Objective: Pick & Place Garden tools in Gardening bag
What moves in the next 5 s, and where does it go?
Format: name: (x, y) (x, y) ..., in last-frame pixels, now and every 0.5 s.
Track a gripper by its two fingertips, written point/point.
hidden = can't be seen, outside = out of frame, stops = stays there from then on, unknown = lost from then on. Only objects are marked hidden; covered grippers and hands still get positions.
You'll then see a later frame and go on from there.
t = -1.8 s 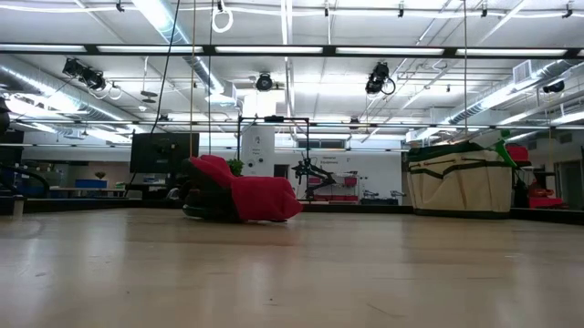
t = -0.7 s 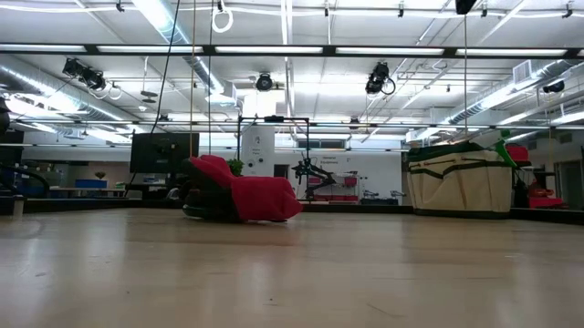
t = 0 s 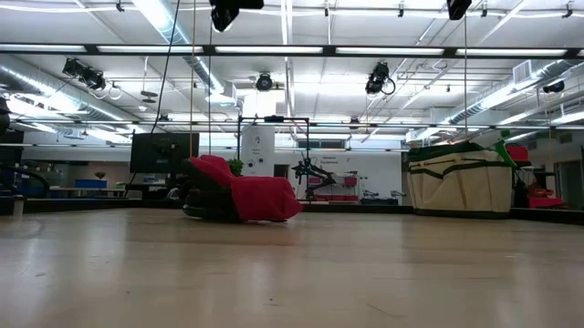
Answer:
red and black gardening glove: (239, 190) (239, 190) (239, 190) (239, 190) (239, 190) (236, 190) (225, 190) (215, 191) stops
robot's left gripper: (261, 5)/(261, 4) (265, 58)/(265, 57) (262, 110)/(262, 110) (232, 157)/(232, 157) (217, 164)/(217, 164) (212, 171)/(212, 171) (180, 158)/(180, 158) (170, 149)/(169, 149) (212, 145)/(212, 144) (224, 149)/(224, 149) (212, 173)/(212, 173)

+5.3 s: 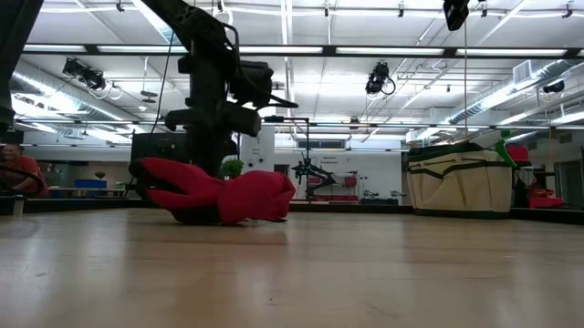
pruning shears with strap: (240, 214) (240, 214) (240, 214) (240, 214) (240, 214) (240, 214) (240, 214) (240, 214) (241, 213) (247, 199) (267, 151)
robot's left gripper: (210, 190)/(210, 190) (211, 194)/(209, 193) (222, 194)/(214, 193) (217, 206)/(204, 207) (225, 205)/(212, 208) (224, 211)/(210, 214) (223, 214)/(208, 217) (216, 216)/(210, 217) (215, 216)/(210, 217) (225, 202)/(221, 203) (273, 153)/(271, 154)

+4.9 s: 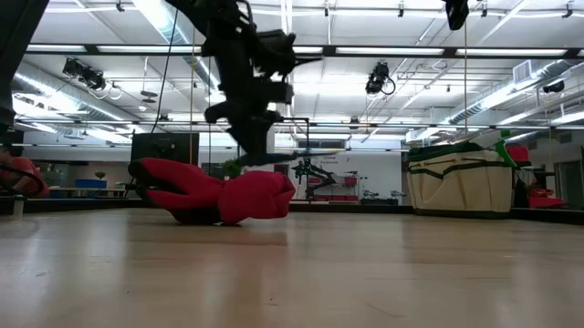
pruning shears with strap: (262, 159) (287, 115) (313, 71) (329, 39) (330, 24) (330, 9) (328, 30) (325, 50) (326, 59) (328, 67) (328, 67)
robot's left gripper: (263, 165)/(260, 165) (299, 112)/(299, 112) (312, 78)/(313, 77) (319, 46)/(320, 46) (321, 30)/(323, 29) (327, 22)/(329, 20) (321, 31)/(323, 28) (318, 61)/(321, 58) (324, 75)/(326, 72) (320, 79)/(323, 75) (320, 78)/(323, 75)
robot's right gripper: outside outside outside outside outside outside outside (369, 0)/outside (360, 32)/(357, 22) (349, 44)/(343, 31) (343, 51)/(336, 38)

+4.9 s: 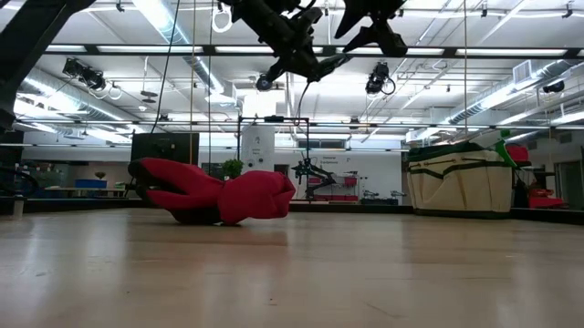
pruning shears with strap: (328, 67) (328, 69) (328, 70) (328, 72) (329, 69) (331, 66) (332, 64) (330, 68) (331, 67) (338, 59) (340, 57)
robot's right gripper: (344, 51)/(337, 38) (342, 52)/(335, 39) (340, 54)/(333, 41) (339, 56)/(332, 43) (339, 55)/(333, 42) (338, 48)/(333, 35) (335, 52)/(330, 39) (332, 46)/(327, 33) (338, 50)/(331, 38) (339, 56)/(332, 43) (338, 56)/(331, 44)

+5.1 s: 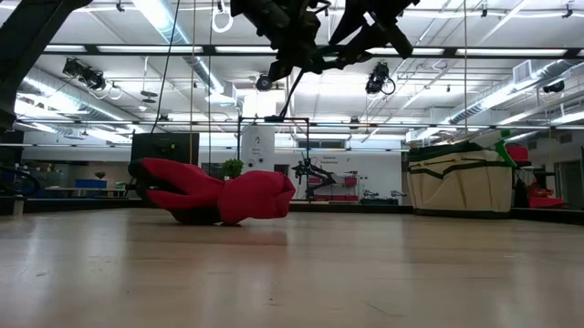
pruning shears with strap: (339, 57) (340, 55) (342, 51) (342, 50) (343, 51) (343, 51) (344, 51) (344, 50) (351, 38) (371, 13) hidden
robot's left gripper: (321, 69)/(323, 64) (322, 65)/(324, 60) (323, 62)/(325, 57) (323, 63)/(324, 57) (323, 64)/(326, 53) (316, 62)/(320, 49) (303, 48)/(306, 35) (301, 40)/(301, 37) (301, 34)/(301, 33) (284, 5)/(284, 5) outside
robot's right gripper: (339, 56)/(331, 44) (340, 60)/(332, 49) (339, 60)/(332, 49) (336, 55)/(333, 51) (337, 56)/(334, 53) (337, 56)/(334, 52) (337, 55)/(335, 51) (336, 54)/(335, 51) (335, 45)/(334, 42) (359, 7)/(359, 6) outside

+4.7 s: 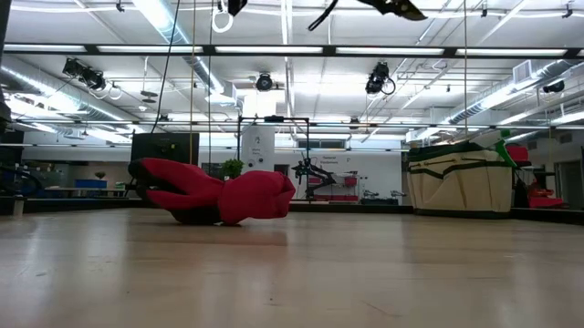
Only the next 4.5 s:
pruning shears with strap: (380, 3) hidden hidden hidden hidden (475, 4) (472, 17) (464, 46) (456, 49) (448, 43)
robot's right gripper: outside outside outside outside outside outside (458, 10)/(460, 11) (452, 41)/(455, 42) (448, 43)/(451, 44) (438, 40)/(441, 41)

